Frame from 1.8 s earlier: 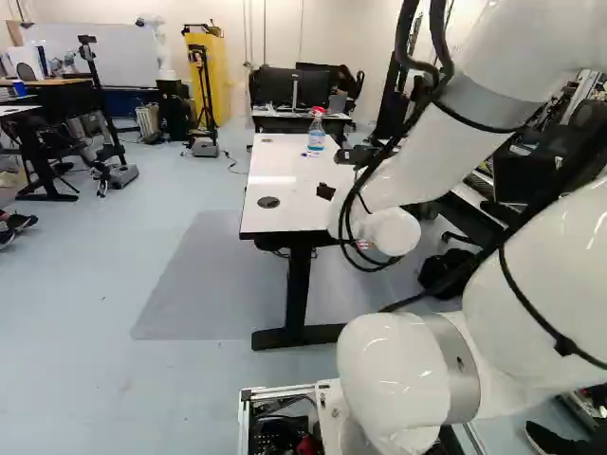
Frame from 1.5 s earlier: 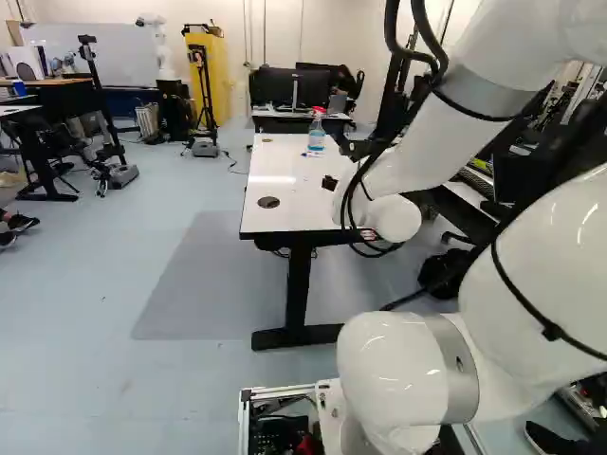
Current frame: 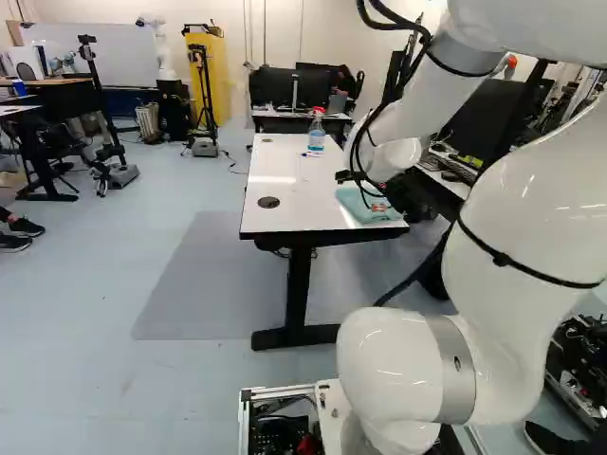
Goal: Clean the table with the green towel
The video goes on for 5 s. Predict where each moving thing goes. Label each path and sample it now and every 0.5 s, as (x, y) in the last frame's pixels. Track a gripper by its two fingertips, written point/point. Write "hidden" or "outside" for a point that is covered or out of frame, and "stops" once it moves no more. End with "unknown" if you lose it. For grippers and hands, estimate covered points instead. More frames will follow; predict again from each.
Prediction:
green towel: (368, 205) (368, 205) (368, 205) (368, 205) (368, 205) (367, 204) (367, 203) (368, 202) (368, 199) (367, 191) (359, 185)
robot's right gripper: (342, 183)/(378, 187) (344, 188)/(380, 192) (345, 200)/(381, 205) (347, 194)/(381, 199) (346, 196)/(380, 200) (347, 200)/(378, 204) (357, 204)/(366, 205) (359, 200)/(365, 201) (361, 192)/(367, 192) (363, 183)/(368, 183) (354, 176)/(360, 177)

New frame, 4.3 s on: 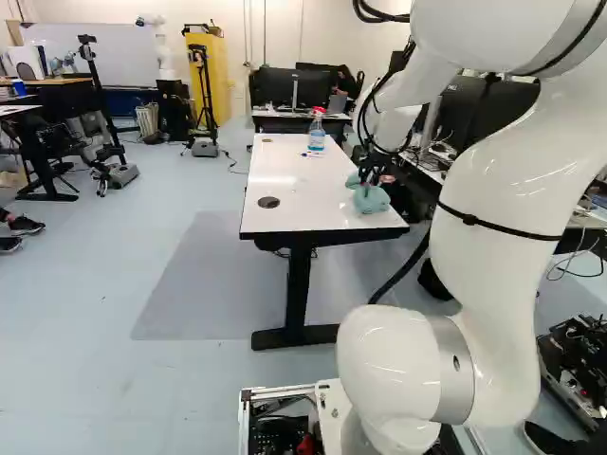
green towel: (369, 194) (365, 186) (351, 183) (337, 180) (323, 177) (317, 179) (317, 187) (318, 193) stops
robot's right gripper: (362, 186)/(368, 187) (360, 177)/(366, 178) (346, 174)/(352, 175) (331, 171)/(337, 172) (317, 169)/(322, 169) (312, 171)/(318, 171) (311, 180)/(317, 180) (310, 188)/(316, 188) (311, 190)/(316, 190) stops

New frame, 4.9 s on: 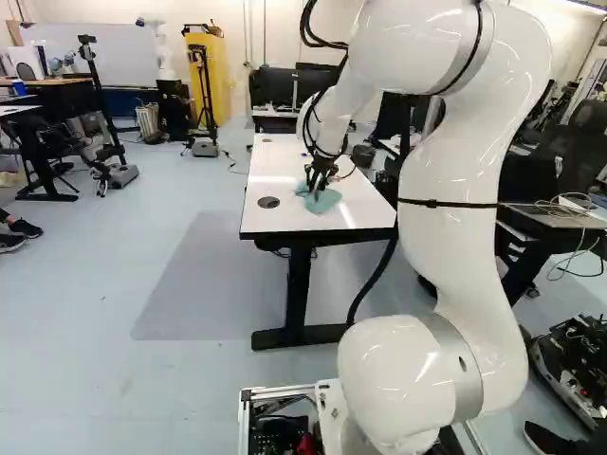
green towel: (319, 197) (315, 192) (311, 188) (304, 182) (295, 179) (286, 180) (284, 185) (288, 191) (299, 193) (312, 195) (323, 195)
robot's right gripper: (312, 195)/(317, 195) (307, 190)/(312, 190) (303, 184)/(308, 184) (297, 179)/(302, 179) (287, 177)/(291, 177) (277, 179)/(282, 178) (276, 184)/(281, 183) (280, 189)/(285, 189) (291, 193)/(297, 192) (304, 194)/(309, 193) (316, 192)/(321, 192)

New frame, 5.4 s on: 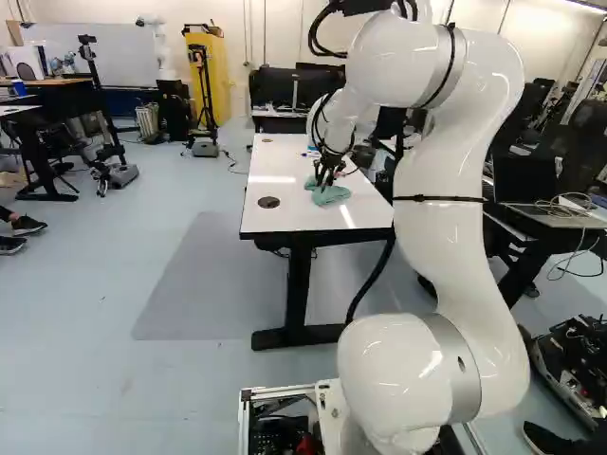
green towel: (327, 191) (322, 187) (312, 183) (302, 181) (292, 182) (292, 187) (298, 191) (306, 195) (318, 198) (331, 200) (341, 202)
robot's right gripper: (320, 189)/(325, 189) (314, 183)/(319, 183) (305, 179)/(309, 179) (294, 178)/(298, 178) (284, 180)/(289, 180) (284, 185)/(289, 185) (290, 191)/(295, 191) (297, 190)/(303, 190) (310, 186)/(316, 186) (324, 191)/(330, 191) (332, 193)/(338, 193)

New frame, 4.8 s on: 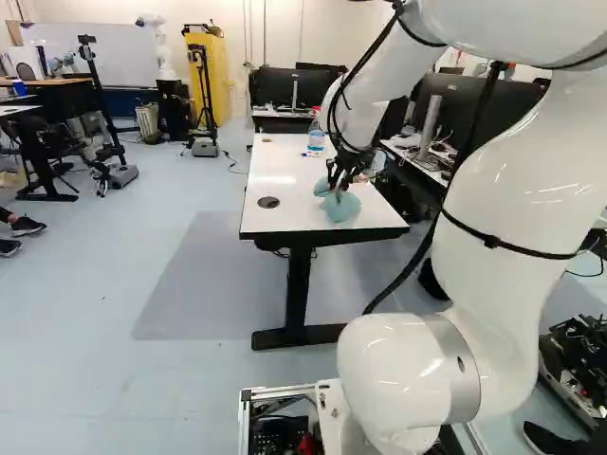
green towel: (339, 202) (345, 202) (351, 201) (355, 202) (357, 204) stops
robot's right gripper: (332, 193)/(338, 193) (332, 193)/(338, 193) (340, 191)/(346, 192) (353, 191)/(360, 192) (356, 190)/(369, 192) (344, 185)/(381, 189) (331, 181)/(369, 184) (317, 181)/(354, 183) (305, 182)/(343, 182) stops

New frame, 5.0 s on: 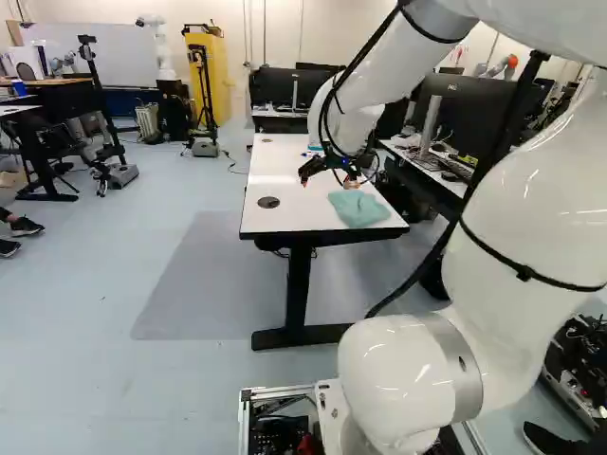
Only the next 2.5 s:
robot's right gripper: (305, 185)/(343, 185) (306, 189)/(343, 189) (307, 194)/(344, 194) (308, 200)/(346, 199) (310, 204)/(349, 203) (311, 207)/(351, 206)

